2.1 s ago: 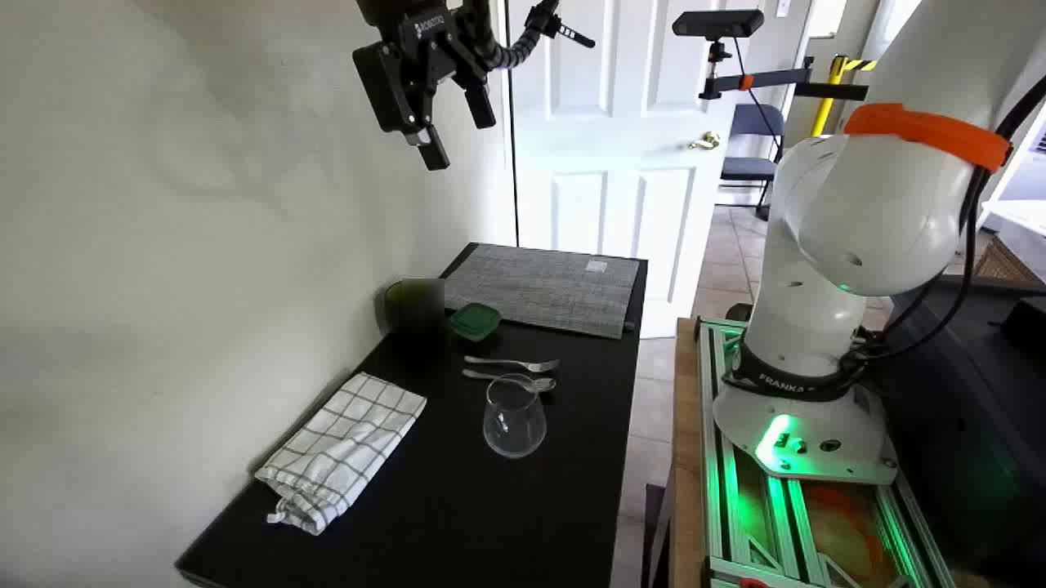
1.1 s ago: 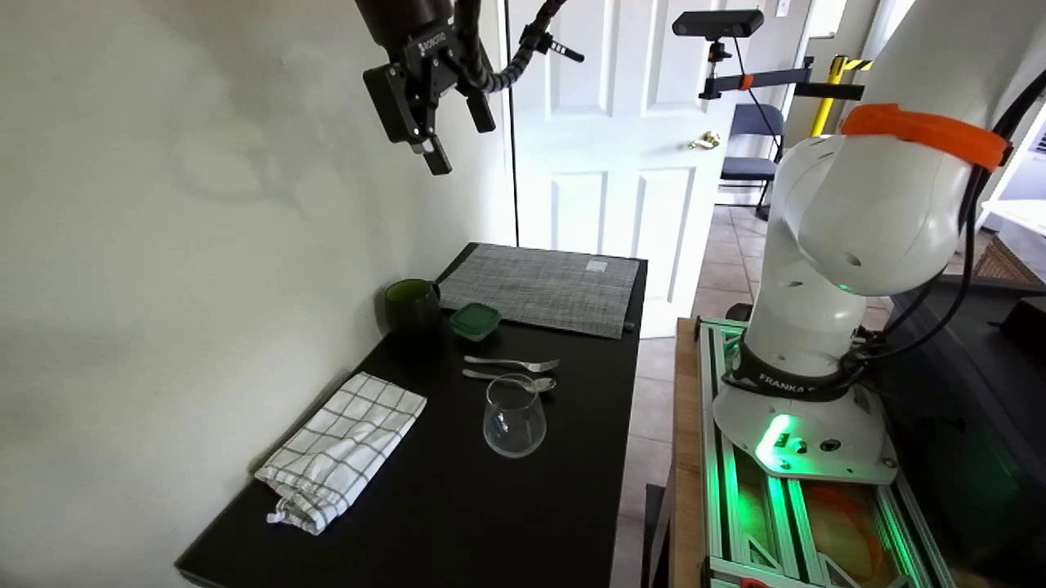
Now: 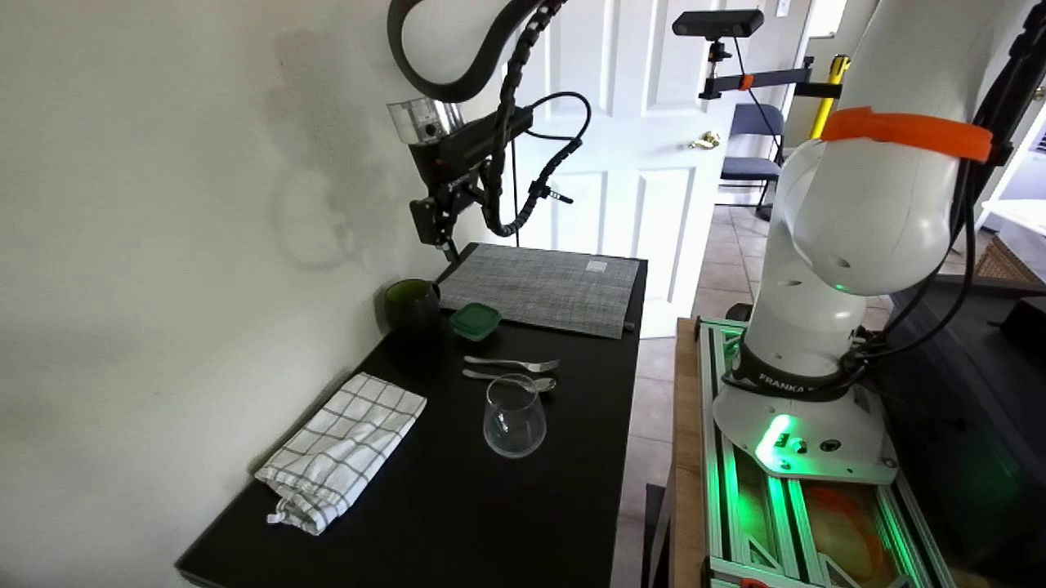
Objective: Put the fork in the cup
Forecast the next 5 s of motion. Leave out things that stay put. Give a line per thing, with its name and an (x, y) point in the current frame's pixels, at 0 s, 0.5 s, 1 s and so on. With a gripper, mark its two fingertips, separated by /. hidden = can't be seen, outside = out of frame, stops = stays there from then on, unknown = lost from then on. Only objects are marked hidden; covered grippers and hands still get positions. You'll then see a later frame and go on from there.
gripper: (492, 228)/(457, 259) (501, 258)/(468, 286) (509, 278)/(480, 307) (511, 283)/(483, 312) (509, 306)/(488, 335) (514, 324)/(495, 353) (517, 337)/(502, 361) (512, 341)/(494, 369) (508, 359)/(501, 370) (504, 358)/(497, 370) (497, 363)/(494, 367)

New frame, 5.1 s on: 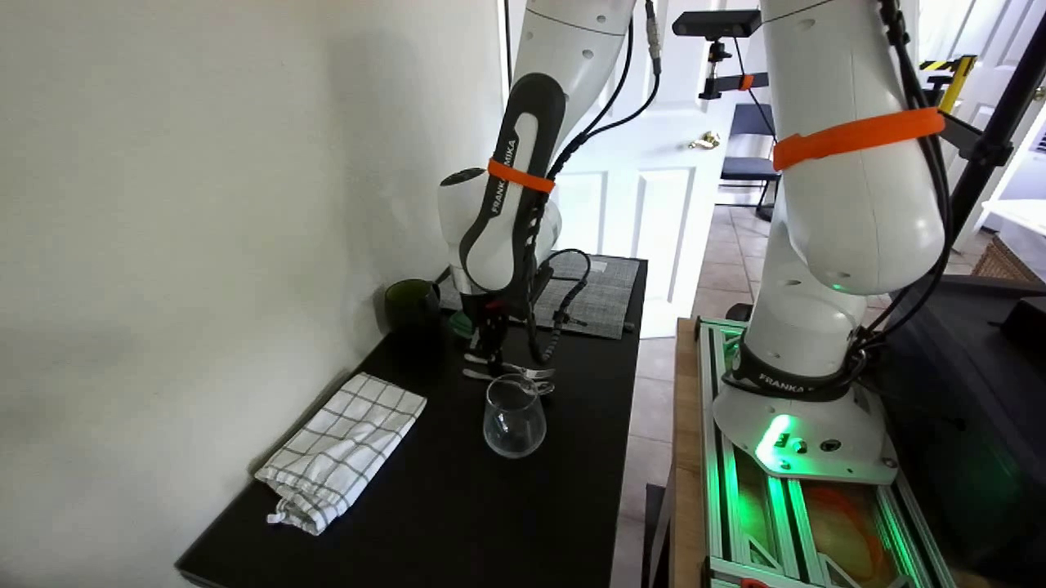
silver fork: (510, 366) (508, 362) (501, 336) (508, 325) (507, 323) (506, 322) (507, 321) (525, 329) (541, 340) (539, 349) (520, 350)
gripper: (496, 364)/(494, 367) (494, 360)/(493, 363) (492, 332)/(490, 334) (499, 323)/(496, 325) (500, 321)/(497, 324) (500, 321)/(497, 324) (494, 313)/(491, 316) (495, 316)/(492, 319) (525, 335)/(524, 340) (525, 360)/(526, 365) (481, 349)/(481, 355)

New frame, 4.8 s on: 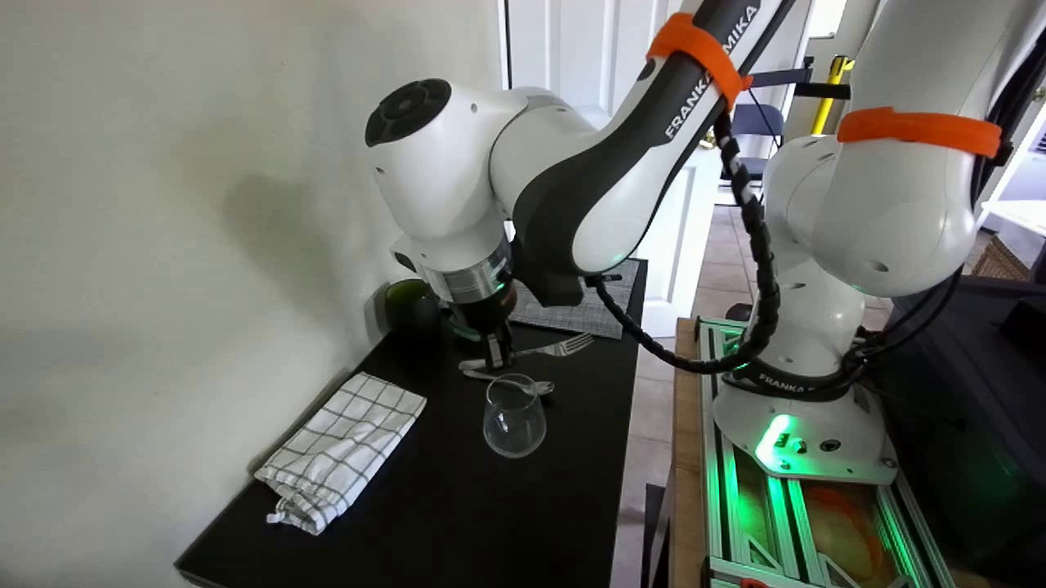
silver fork: (528, 351) (507, 349) (486, 346) (471, 348) (470, 358) (475, 362) (480, 368) (485, 380) (493, 387) (500, 393) (506, 403)
gripper: (508, 356)/(509, 361) (456, 343)/(455, 348) (455, 332)/(453, 337) (452, 335)/(449, 340) (450, 343)/(446, 348) (455, 347)/(451, 351) (467, 353)/(464, 357) (476, 367)/(472, 371) (485, 370)/(481, 375) (491, 371)/(483, 380) (502, 362)/(471, 398)

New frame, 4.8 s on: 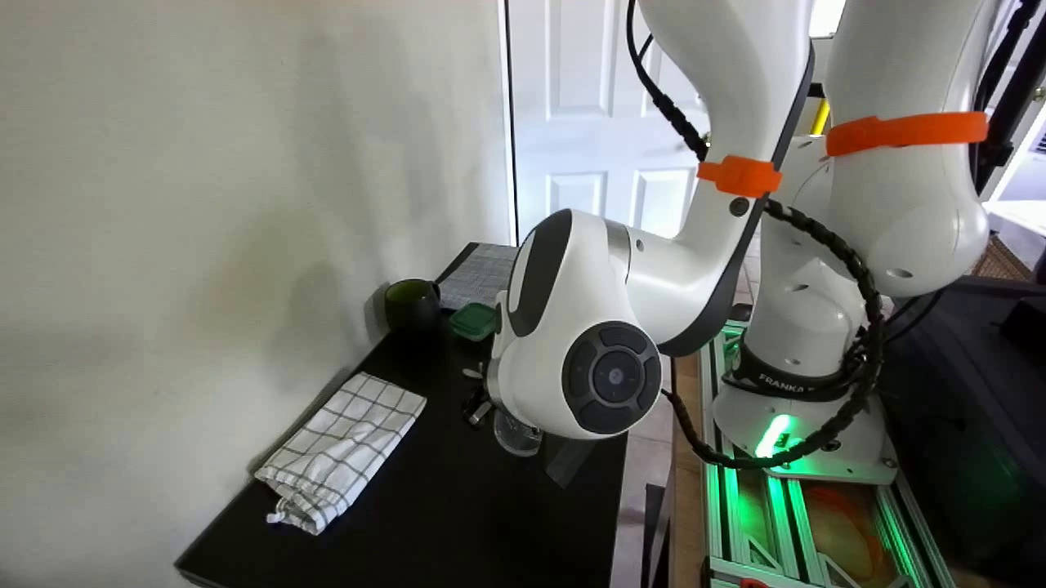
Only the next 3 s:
gripper: (498, 366)/(476, 392) (501, 348)/(458, 395) (474, 313)/(431, 363) (457, 298)/(419, 348) (484, 299)/(452, 347) (512, 291)/(483, 340) (515, 278)/(486, 325)

